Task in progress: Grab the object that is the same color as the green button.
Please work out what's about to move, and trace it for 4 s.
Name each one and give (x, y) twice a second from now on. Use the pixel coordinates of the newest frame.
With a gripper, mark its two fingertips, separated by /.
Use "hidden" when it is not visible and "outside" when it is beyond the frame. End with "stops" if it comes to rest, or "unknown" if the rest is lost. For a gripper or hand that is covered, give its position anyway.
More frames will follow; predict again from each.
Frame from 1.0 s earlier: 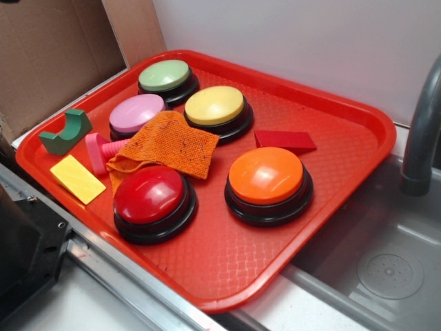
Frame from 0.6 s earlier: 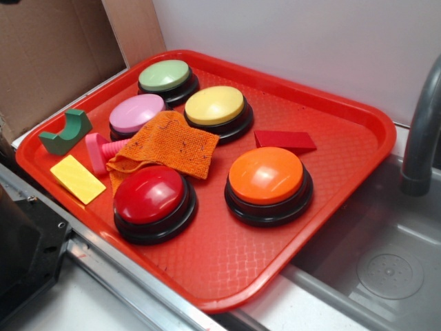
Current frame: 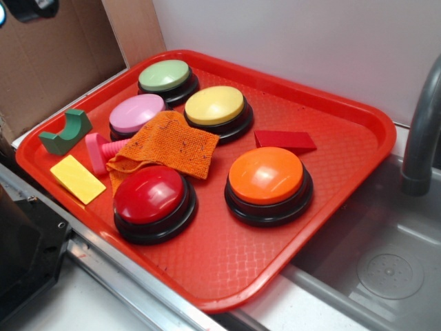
green arch block: (66, 134) (66, 134) (66, 134) (66, 134) (67, 134) (69, 134) (70, 134) (60, 98) (53, 77)
robot's right gripper: (3, 26)/(46, 17) (15, 68)/(58, 58) (24, 99)/(66, 93) (25, 128)/(66, 125) (43, 139)/(83, 139) (57, 143)/(96, 143) (67, 145)/(97, 145) (59, 134)/(90, 134) (61, 75)/(90, 71)

